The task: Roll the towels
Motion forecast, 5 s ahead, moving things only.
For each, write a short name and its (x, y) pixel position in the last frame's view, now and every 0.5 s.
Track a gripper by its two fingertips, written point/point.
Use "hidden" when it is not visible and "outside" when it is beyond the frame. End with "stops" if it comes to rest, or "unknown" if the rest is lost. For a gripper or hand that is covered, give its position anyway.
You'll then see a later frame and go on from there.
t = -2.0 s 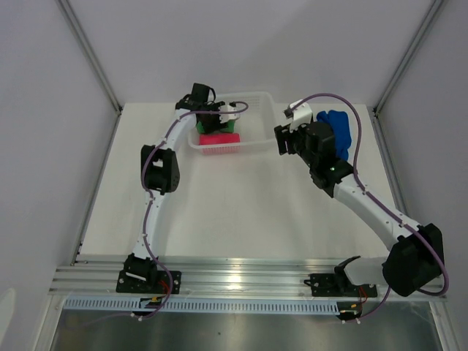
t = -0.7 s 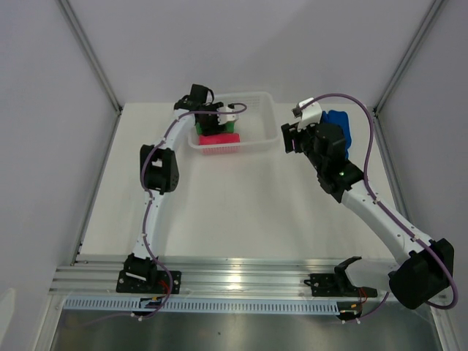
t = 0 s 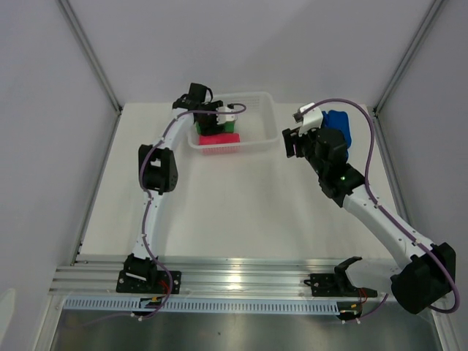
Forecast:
blue towel: (331, 137) (331, 137) (331, 137) (331, 137) (330, 138) (305, 154) (258, 170) (240, 189) (241, 199) (242, 198) (246, 193)
robot's left gripper: (214, 117)/(215, 132) (213, 118)/(214, 134) (212, 107)/(215, 124) (191, 95)/(206, 107) (160, 128)/(177, 137) (157, 149)/(174, 156) (169, 138)/(184, 145) (193, 159)/(203, 170) (205, 191)/(211, 203) (210, 198)/(210, 198) (218, 174)/(218, 174)
robot's right gripper: (285, 136)/(305, 128) (287, 141)/(306, 132) (289, 141)/(309, 133) (329, 132)/(344, 136) (324, 144)/(337, 148) (316, 162)/(316, 162) (267, 151)/(267, 151) (277, 192)/(293, 189) (278, 183)/(286, 181) (274, 191)/(283, 188) (281, 192)/(281, 192)

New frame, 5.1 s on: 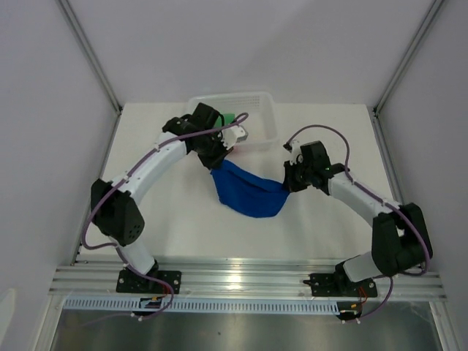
blue towel: (247, 192) (261, 169) (247, 211) (246, 211) (244, 211) (243, 210) (244, 210) (241, 209) (242, 199) (246, 195) (245, 199)
robot's left gripper: (220, 167)/(220, 167) (214, 164)/(214, 164) (225, 204)/(225, 204) (218, 203)/(218, 203) (212, 202)/(212, 202) (204, 195)/(211, 202) (202, 198)/(208, 204) (204, 205)/(204, 205) (187, 183)/(187, 183) (171, 179)/(171, 179) (169, 178)/(175, 182)
robot's right gripper: (284, 187)/(284, 187) (297, 148)/(297, 148) (274, 164)/(283, 161) (266, 224)/(277, 219) (252, 238)/(257, 235) (292, 214)/(292, 214) (289, 195)/(294, 194) (255, 231)/(267, 227) (289, 207)/(289, 207) (304, 176)/(304, 176) (294, 167)/(302, 165)

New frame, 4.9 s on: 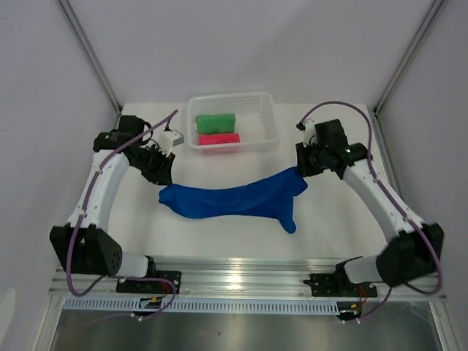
blue towel: (245, 199) (246, 201) (246, 202) (246, 202) (246, 189) (246, 178) (246, 178) (245, 178) (243, 197) stops
robot's left gripper: (169, 181)/(171, 184) (160, 187)/(167, 196) (167, 219)/(170, 231) (168, 219)/(168, 219) (163, 181)/(163, 181) (152, 149)/(152, 149) (153, 135)/(153, 135) (158, 174)/(158, 174) (155, 209)/(155, 209) stops
robot's right gripper: (297, 172)/(301, 171) (303, 184)/(313, 184) (288, 228)/(298, 227) (285, 226)/(286, 226) (302, 192)/(302, 192) (328, 163)/(328, 163) (322, 150)/(322, 150) (312, 194)/(314, 194) (281, 215)/(290, 216) (303, 234)/(313, 240) (307, 236)/(316, 242)

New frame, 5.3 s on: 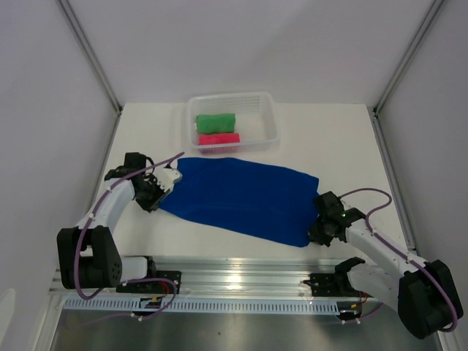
blue towel: (243, 199) (241, 200) (242, 208) (243, 214) (244, 215) (244, 217) (244, 218) (244, 217) stops
robot's left gripper: (157, 208)/(157, 208) (156, 220)/(156, 220) (153, 235)/(153, 235) (155, 238)/(155, 238) (160, 249)/(160, 249) (156, 245)/(159, 251) (162, 201)/(163, 203) (169, 188)/(171, 191) (166, 186)/(168, 189) (167, 179)/(174, 184) (165, 177)/(173, 182)
robot's right gripper: (310, 238)/(310, 239) (317, 222)/(317, 222) (326, 222)/(326, 222) (325, 231)/(325, 231) (327, 231)/(327, 231) (323, 232)/(330, 237) (322, 199)/(322, 199) (305, 183)/(305, 183) (308, 179)/(308, 179) (314, 162)/(317, 164) (316, 174)/(324, 178)

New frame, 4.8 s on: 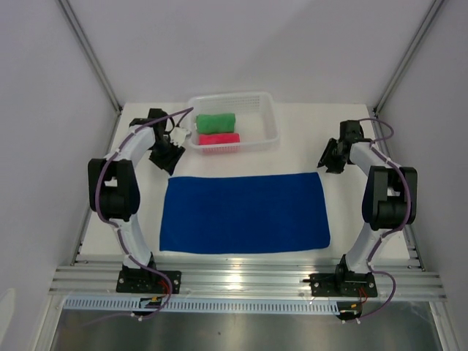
robot's left gripper: (164, 169)/(172, 174) (165, 177)/(172, 182) (170, 181)/(170, 181) (171, 180)/(171, 180) (168, 177)/(174, 180) (171, 184)/(174, 185) (173, 184)/(173, 184) (171, 178)/(171, 178) (169, 173)/(169, 173) (169, 153)/(169, 153) (164, 176)/(164, 176)
robot's right gripper: (318, 167)/(326, 171) (315, 175)/(322, 178) (315, 177)/(315, 177) (317, 179)/(317, 179) (317, 180)/(317, 180) (319, 179)/(319, 179) (319, 180)/(319, 180) (320, 174)/(320, 174) (323, 174)/(323, 174) (331, 160)/(331, 160) (328, 186)/(328, 186)

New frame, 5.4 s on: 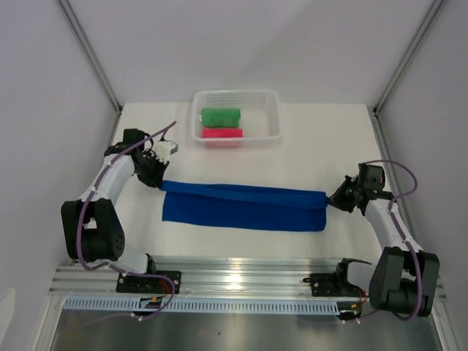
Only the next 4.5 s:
robot's left gripper: (161, 186)/(161, 186) (162, 192)/(162, 192) (162, 202)/(162, 202) (160, 213)/(160, 213) stops
robot's right gripper: (327, 201)/(327, 201) (330, 206)/(330, 206) (329, 213)/(329, 213) (326, 218)/(328, 221) (335, 201)/(341, 206) (323, 199)/(328, 204) (323, 196)/(323, 196) (325, 186)/(327, 188) (318, 201)/(326, 207) (314, 220)/(321, 228)

